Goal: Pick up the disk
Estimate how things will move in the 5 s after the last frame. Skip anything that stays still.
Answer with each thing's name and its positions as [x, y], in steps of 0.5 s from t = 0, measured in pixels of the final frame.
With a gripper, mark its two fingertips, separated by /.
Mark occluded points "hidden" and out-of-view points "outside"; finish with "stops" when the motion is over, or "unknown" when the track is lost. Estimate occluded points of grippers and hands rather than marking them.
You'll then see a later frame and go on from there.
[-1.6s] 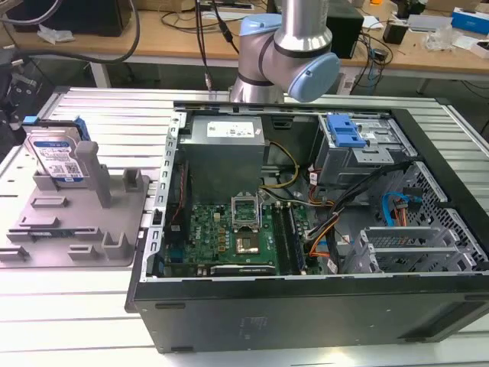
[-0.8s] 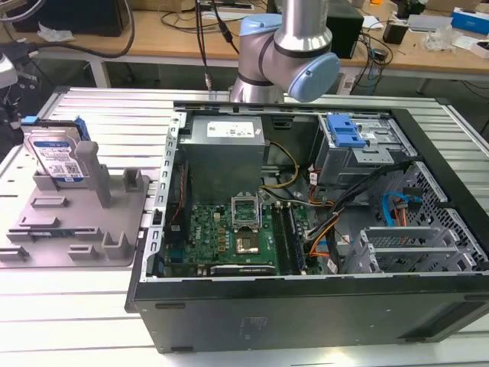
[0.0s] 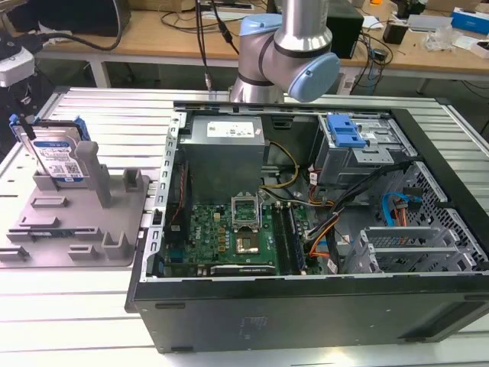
black two-finger gripper: [32, 138]/[0, 141] [31, 138]/[0, 142] [31, 137]/[0, 144] [30, 136]/[0, 146] [29, 136]/[0, 148] [28, 136]/[2, 150] [27, 136]/[4, 153] [26, 137]/[7, 155] [25, 138]/[9, 158] stops

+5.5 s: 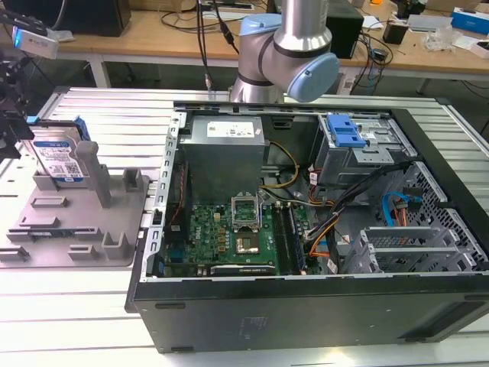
black two-finger gripper: [29, 138]/[14, 158] [31, 133]/[16, 151] [33, 128]/[18, 145] [34, 123]/[21, 139] [38, 115]/[26, 131] [38, 112]/[26, 127] [35, 111]/[23, 125] [34, 112]/[22, 125] [34, 112]/[21, 126] [35, 115]/[23, 129] [36, 118]/[25, 132]

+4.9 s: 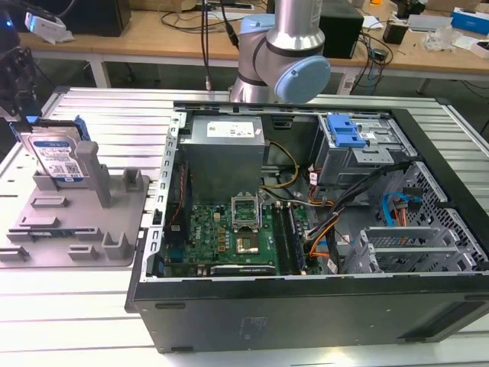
black two-finger gripper: [36, 118]/[24, 131] [38, 122]/[26, 135] [39, 124]/[28, 138] [39, 126]/[28, 140] [40, 128]/[29, 142] [39, 131]/[30, 143] [39, 134]/[32, 144] stops

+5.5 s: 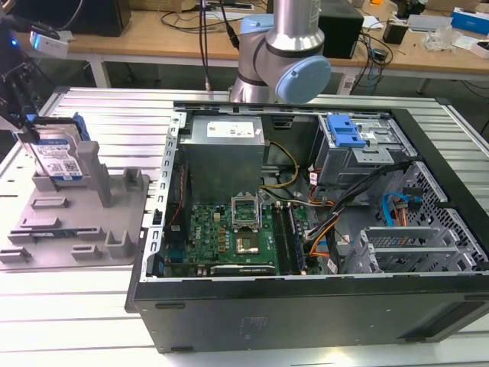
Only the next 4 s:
hard disk in blue caddy: [55, 151] [51, 141] [47, 131] [44, 121] [39, 109] [32, 93] [23, 74] [17, 59] [12, 49]
black two-finger gripper: [36, 134]/[31, 142] [31, 122]/[26, 131] [25, 111]/[20, 120] [20, 99]/[14, 108] [13, 86]/[8, 95] [4, 68]/[0, 77] outside outside outside

